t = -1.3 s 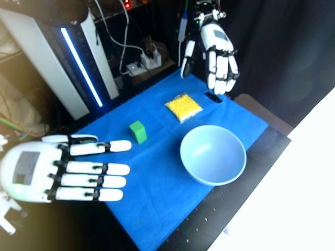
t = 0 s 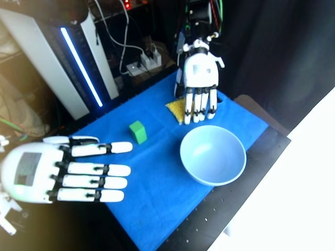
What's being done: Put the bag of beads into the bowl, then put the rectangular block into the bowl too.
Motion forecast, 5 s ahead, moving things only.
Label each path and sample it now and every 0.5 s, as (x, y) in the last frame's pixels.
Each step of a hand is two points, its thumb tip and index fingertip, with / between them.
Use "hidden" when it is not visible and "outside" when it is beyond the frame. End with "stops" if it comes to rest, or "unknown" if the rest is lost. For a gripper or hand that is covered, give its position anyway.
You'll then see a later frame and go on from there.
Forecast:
bag of yellow beads: (184, 108) (189, 98) (200, 99) (207, 126) (208, 145) (208, 160) stops
left robot hand: (98, 141)/(132, 146) (99, 142)/(133, 148) (102, 143)/(136, 149) (104, 144)/(138, 146) (105, 141)/(138, 134) (109, 139)/(140, 125) (124, 131)/(150, 118) (140, 121)/(164, 106) (143, 125)/(166, 117) (142, 129)/(157, 129) (142, 128)/(159, 128)
right robot hand: (177, 97)/(187, 123) (185, 92)/(195, 106) (199, 92)/(213, 106) (204, 106)/(225, 122) (196, 94)/(221, 108) (189, 84)/(214, 94) (188, 82)/(210, 93) (188, 82)/(211, 94) (186, 82)/(210, 95) stops

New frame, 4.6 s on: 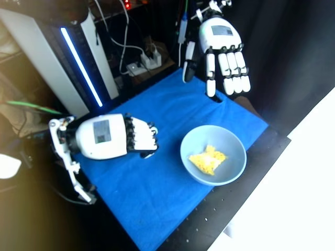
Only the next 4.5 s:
green rectangular block: hidden hidden hidden hidden hidden (172, 120) hidden (212, 159) (207, 168) (207, 168)
left robot hand: (141, 129)/(155, 131) (142, 128)/(160, 127) (142, 127)/(158, 126) (140, 125)/(150, 127) (140, 121)/(149, 120) (154, 113)/(166, 110) (202, 110)/(214, 105) (230, 102)/(264, 72) (175, 94)/(207, 68) (103, 92)/(100, 78)
right robot hand: (185, 82)/(211, 96) (185, 82)/(211, 97) (184, 82)/(210, 97) (183, 83)/(210, 98) (183, 82)/(211, 97) (181, 82)/(210, 98) (184, 83)/(214, 99) (187, 85)/(214, 84) (186, 68)/(226, 72) (174, 44)/(223, 30)

